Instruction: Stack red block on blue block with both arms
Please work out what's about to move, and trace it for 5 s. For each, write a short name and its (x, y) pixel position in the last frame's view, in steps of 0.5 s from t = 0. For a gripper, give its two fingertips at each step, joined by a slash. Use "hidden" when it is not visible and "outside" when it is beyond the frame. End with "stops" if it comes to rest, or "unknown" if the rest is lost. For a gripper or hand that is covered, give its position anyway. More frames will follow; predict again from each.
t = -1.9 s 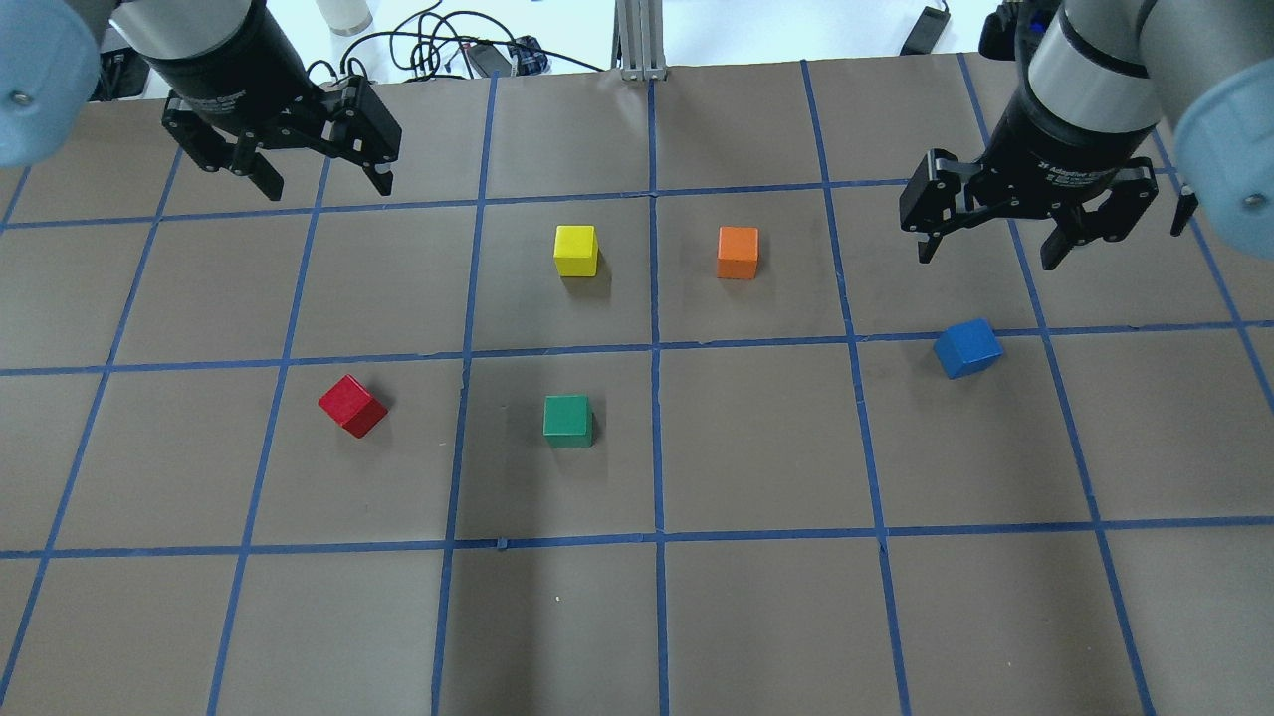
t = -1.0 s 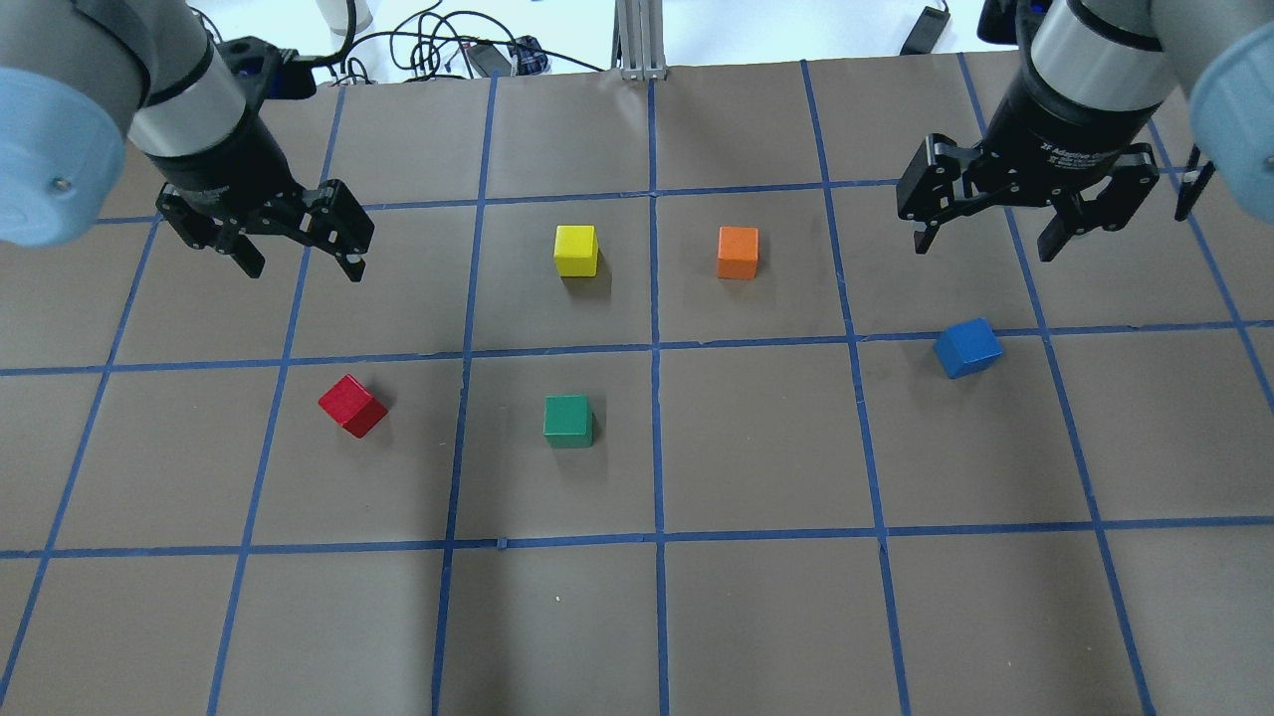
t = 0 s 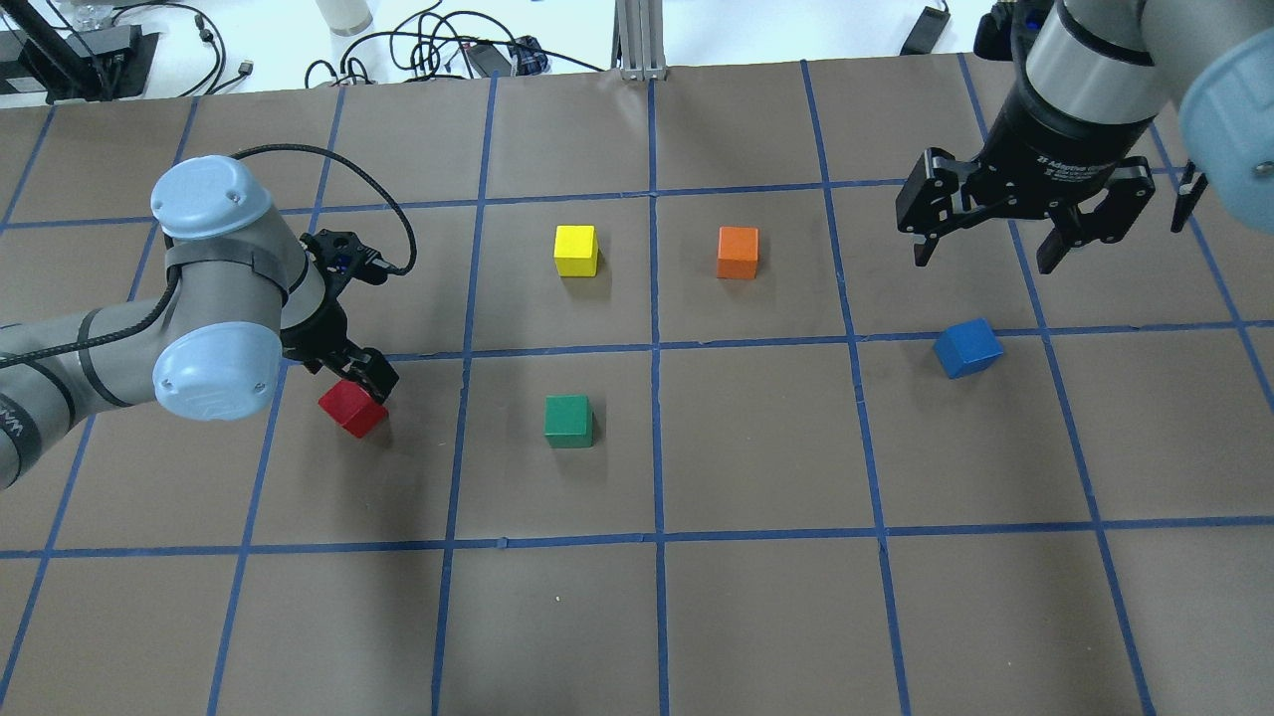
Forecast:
red block: (352, 406) (352, 408) (360, 377) (392, 348) (497, 332) (601, 316) (650, 326) (661, 332) stops
robot's left gripper: (321, 369)/(383, 396) (330, 390)/(385, 420) (343, 392)/(377, 410) (368, 330)/(407, 340) (493, 282)/(535, 282) (593, 309)/(635, 306) (632, 335)/(673, 333) (608, 300)/(678, 295) (439, 238)/(519, 238) (312, 221)/(405, 226) (282, 218)/(381, 219)
robot's right gripper: (923, 258)/(1036, 265) (923, 256)/(1036, 264) (925, 258)/(1038, 265) (926, 258)/(1039, 265) (927, 259)/(1040, 266) (927, 270)/(1039, 277) (928, 277)/(1040, 284) (929, 275)/(1040, 282) (928, 269)/(1040, 277) (921, 237)/(1028, 244) (900, 246)/(999, 252)

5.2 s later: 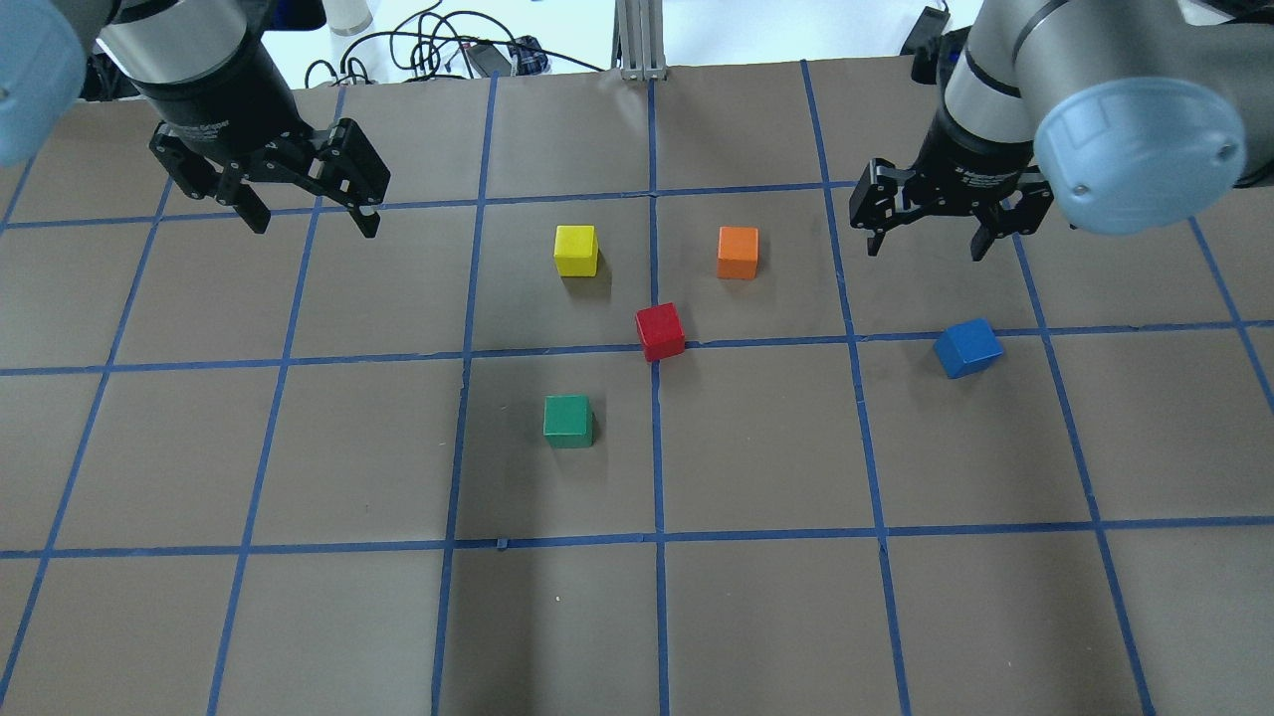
red block: (661, 332) (661, 332) (661, 332) (661, 332) (661, 332) (661, 332) (662, 332) (667, 328) (689, 295) (832, 229) (895, 240)
robot's left gripper: (271, 226)/(372, 228) (291, 215)/(392, 205) (286, 198)/(387, 191) (301, 216)/(401, 211) (295, 216)/(396, 215) (280, 217)/(383, 219) stops
robot's right gripper: (874, 248)/(968, 253) (777, 249)/(862, 243) (714, 277)/(792, 269) (668, 298)/(741, 287) (639, 321)/(709, 307) (635, 332)/(703, 318) (634, 336)/(699, 323) (647, 339)/(686, 331) (667, 303)/(711, 296) (809, 229)/(858, 228) (938, 225)/(987, 224)

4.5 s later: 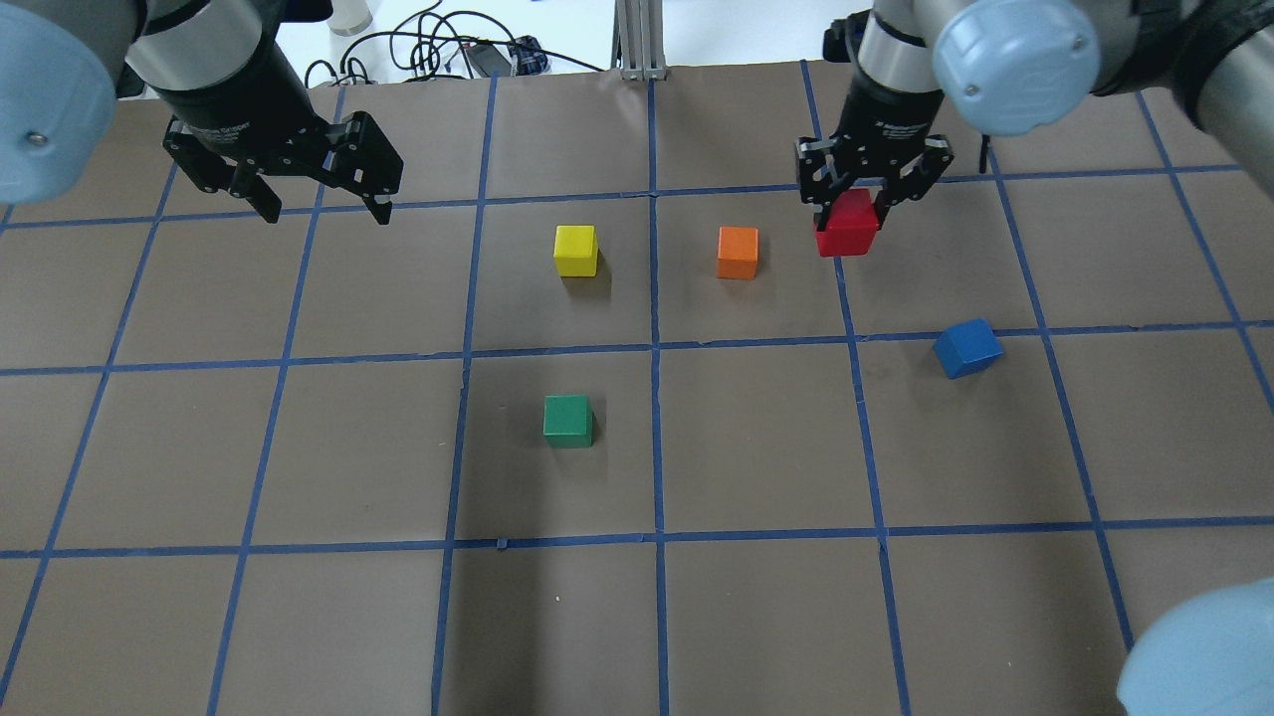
red block: (846, 225) (900, 241) (954, 258) (993, 274) (986, 290) (984, 309) (991, 317) stops
robot's right gripper: (822, 226)/(871, 225) (946, 227)/(995, 227) (973, 257)/(1019, 254) (977, 273)/(1020, 267) (969, 293)/(1010, 286) (966, 309)/(1007, 303) (977, 316)/(1018, 308) (975, 326)/(1017, 319) stops

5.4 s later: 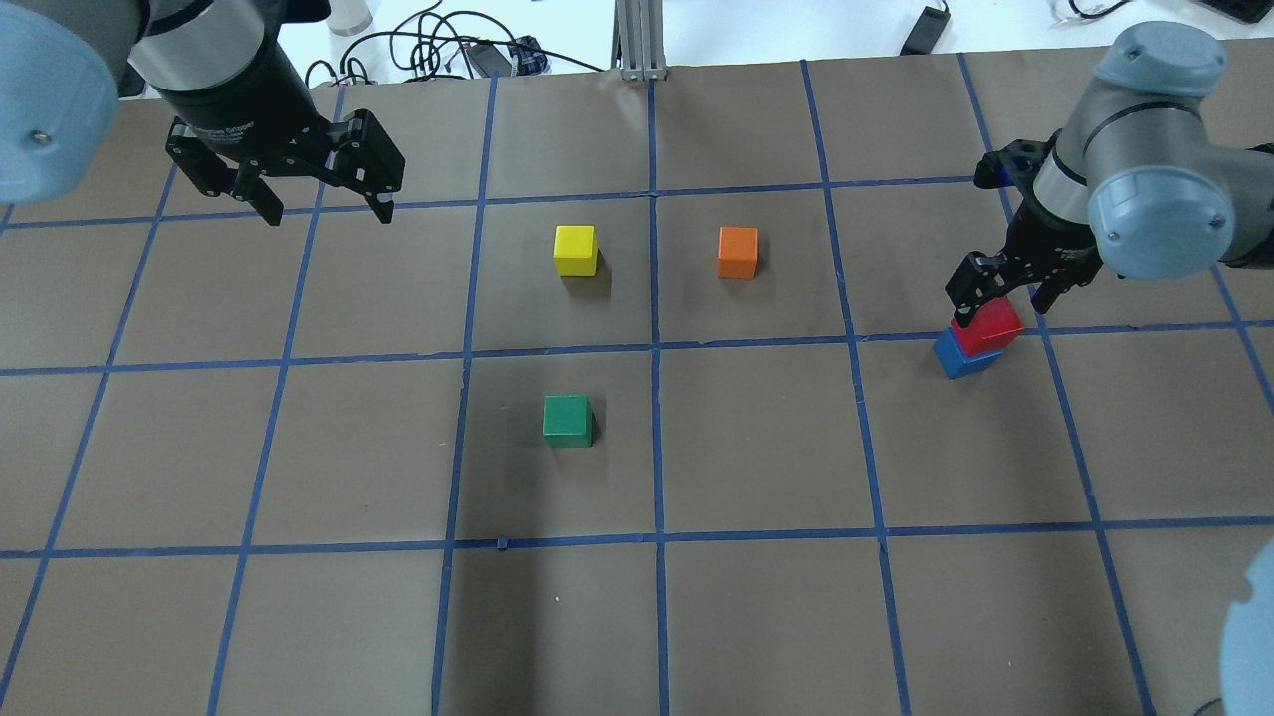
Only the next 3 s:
robot's right gripper: (964, 320)/(1036, 308) (992, 270)/(1073, 258) (990, 221)/(1086, 217) (934, 217)/(1034, 216) (907, 215)/(1012, 219) (891, 220)/(996, 222) (893, 223)/(998, 224)

